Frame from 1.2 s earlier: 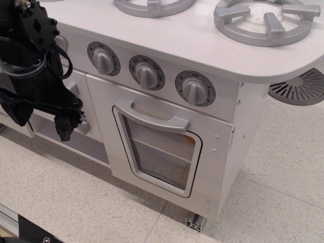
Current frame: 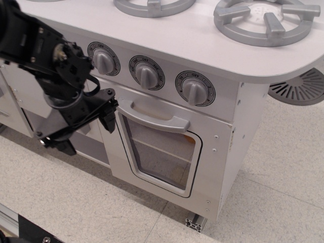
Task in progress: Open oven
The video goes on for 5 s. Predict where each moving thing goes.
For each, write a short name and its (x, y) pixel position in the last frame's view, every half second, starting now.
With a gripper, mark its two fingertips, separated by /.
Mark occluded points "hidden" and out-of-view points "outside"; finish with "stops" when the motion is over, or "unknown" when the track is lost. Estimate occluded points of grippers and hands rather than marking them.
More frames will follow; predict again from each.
white oven door with window and gray handle: (159, 148) (159, 148) (159, 148) (158, 151) (156, 156) (154, 161) (151, 165) (151, 165) (151, 170) (149, 181) (169, 196)
black two-finger gripper: (73, 154)/(111, 133) (92, 146)/(120, 119) (107, 139)/(131, 112) (107, 143)/(134, 117) (100, 152)/(131, 128) (80, 146)/(118, 130) (53, 130)/(98, 126) (48, 98)/(89, 97) (60, 116)/(100, 113) (73, 151)/(116, 144) (98, 189)/(139, 173)

